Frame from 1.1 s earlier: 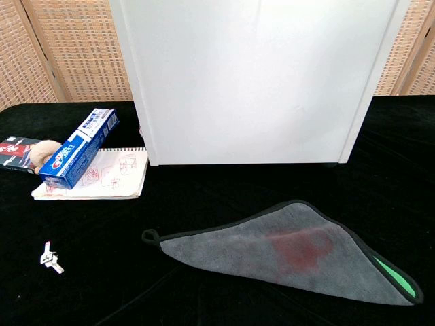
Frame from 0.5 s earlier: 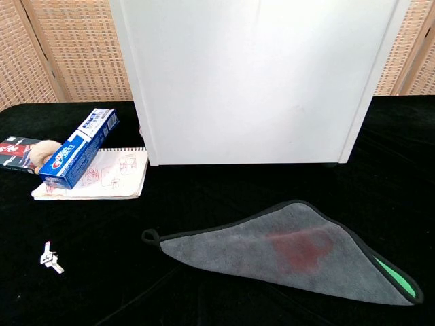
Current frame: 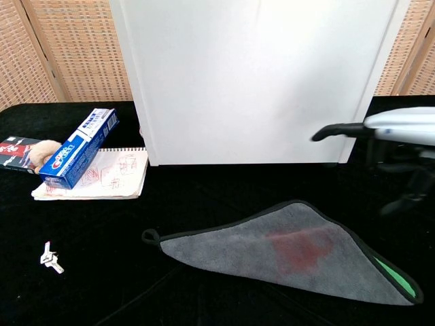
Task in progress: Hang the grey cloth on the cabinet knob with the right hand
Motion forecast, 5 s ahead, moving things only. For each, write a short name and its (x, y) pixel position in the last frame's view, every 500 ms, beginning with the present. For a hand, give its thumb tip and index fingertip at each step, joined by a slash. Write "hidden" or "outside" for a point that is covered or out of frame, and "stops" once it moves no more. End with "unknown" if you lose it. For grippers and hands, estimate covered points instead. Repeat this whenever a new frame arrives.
grey cloth with red stain: (294, 252) (294, 252) (294, 252) (294, 252) (294, 252) (295, 253) (298, 253) (299, 246) (288, 213) (285, 129) (324, 68)
right robot hand: (382, 212)/(313, 139) (301, 239)/(243, 179) (261, 263)/(208, 205) (249, 272)/(200, 215) (241, 279)/(194, 223) (241, 280)/(200, 232) (231, 267)/(207, 231) (226, 246)/(209, 213) (233, 193)/(217, 152) (277, 94)/(263, 48) (336, 37)/(316, 0)

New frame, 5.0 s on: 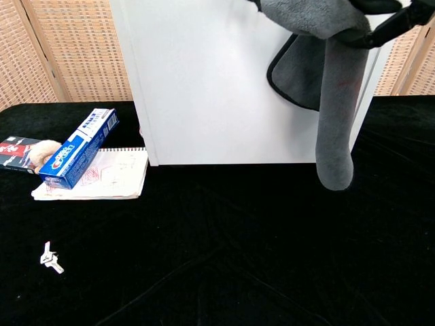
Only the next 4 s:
grey cloth with red stain: (324, 68) (346, 64) (355, 60) (351, 56) (337, 56) (333, 62) (339, 67) (326, 90) (269, 149)
right robot hand: (336, 37)/(316, 0) (358, 32)/(341, 0) (364, 29)/(350, 0) (360, 24)/(347, 0) (345, 24)/(331, 0) (340, 31)/(325, 0) (347, 35)/(333, 0) (347, 46)/(335, 0) (355, 52)/(350, 0)

